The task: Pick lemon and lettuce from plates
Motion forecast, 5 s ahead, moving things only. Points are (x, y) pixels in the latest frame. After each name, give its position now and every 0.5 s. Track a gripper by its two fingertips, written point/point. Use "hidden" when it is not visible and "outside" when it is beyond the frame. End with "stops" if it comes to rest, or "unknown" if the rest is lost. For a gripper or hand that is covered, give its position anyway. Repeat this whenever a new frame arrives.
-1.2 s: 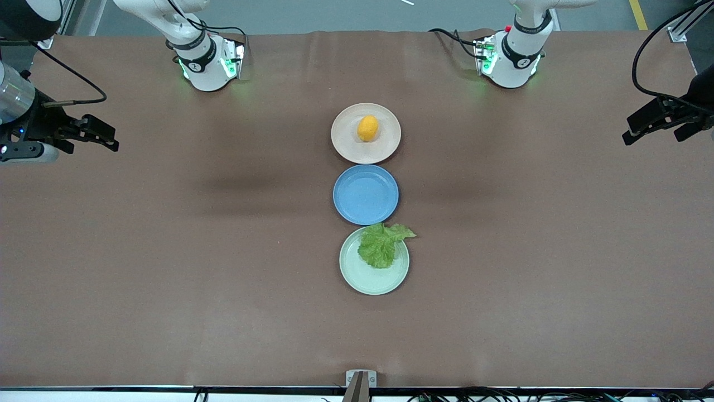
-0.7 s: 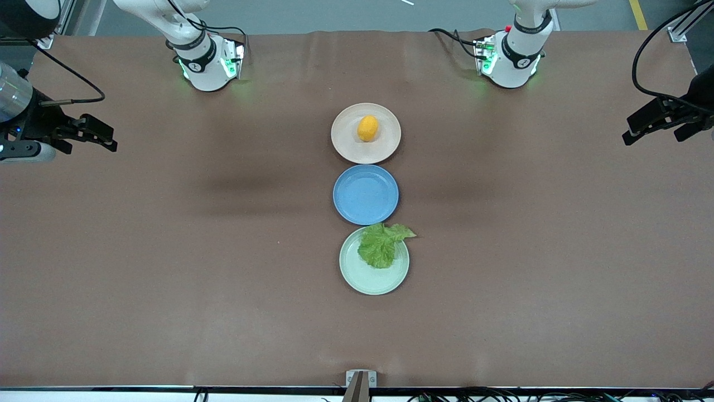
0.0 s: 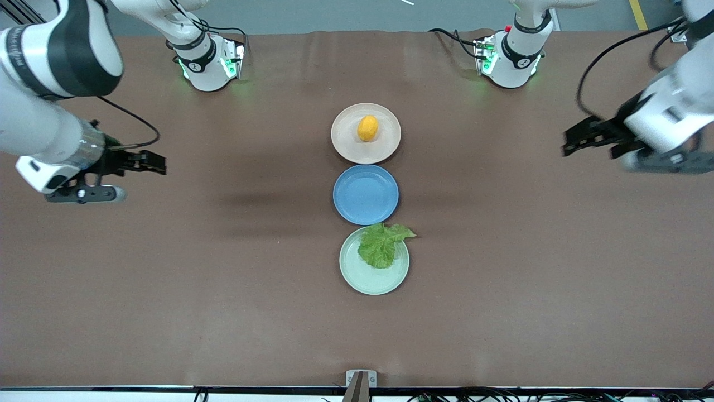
yellow lemon: (368, 128) (368, 128) (368, 128) (368, 128) (368, 128) (368, 128) (365, 133) (305, 171) (239, 206) (201, 226) (197, 231)
green lettuce leaf: (383, 245) (383, 245) (383, 245) (383, 245) (383, 245) (383, 245) (383, 246) (384, 248) (390, 250) (422, 243) (474, 225)
robot's left gripper: (567, 152)/(611, 154) (459, 199)/(496, 208) (397, 220)/(429, 226) (382, 241)/(411, 248) (385, 242)/(404, 247) (387, 242)/(402, 246) (391, 244)/(398, 246) (394, 246)/(394, 246) (396, 249)/(396, 249) (420, 243)/(420, 243) (492, 216)/(492, 216)
robot's right gripper: (123, 172)/(162, 170) (238, 141)/(271, 153) (331, 119)/(358, 132) (348, 127)/(372, 139) (355, 125)/(379, 136) (356, 124)/(378, 135) (360, 131)/(375, 138) (303, 165)/(323, 171) (221, 207)/(242, 209) (190, 225)/(210, 223) (189, 229)/(208, 227)

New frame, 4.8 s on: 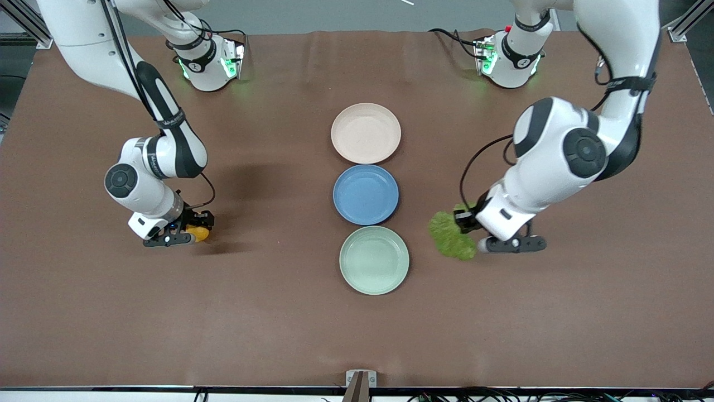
green lettuce leaf: (455, 234) (494, 215) (509, 208) stops
robot's left gripper: (461, 231)/(461, 231) (513, 208)/(513, 208) (525, 204)/(526, 204) (519, 202)/(522, 203) (529, 195)/(553, 199) (580, 163)/(619, 167) (621, 143)/(669, 148) (633, 145)/(681, 149) (634, 145)/(683, 148) (639, 144)/(689, 147) (639, 144)/(689, 147)
robot's right gripper: (188, 229)/(208, 227) (187, 229)/(210, 226) (169, 229)/(199, 224) (110, 211)/(146, 207) (64, 210)/(106, 207) (69, 202)/(110, 200) (69, 178)/(109, 175) (65, 158)/(107, 156) (65, 157)/(107, 154) (62, 153)/(104, 150) (60, 151)/(102, 149)

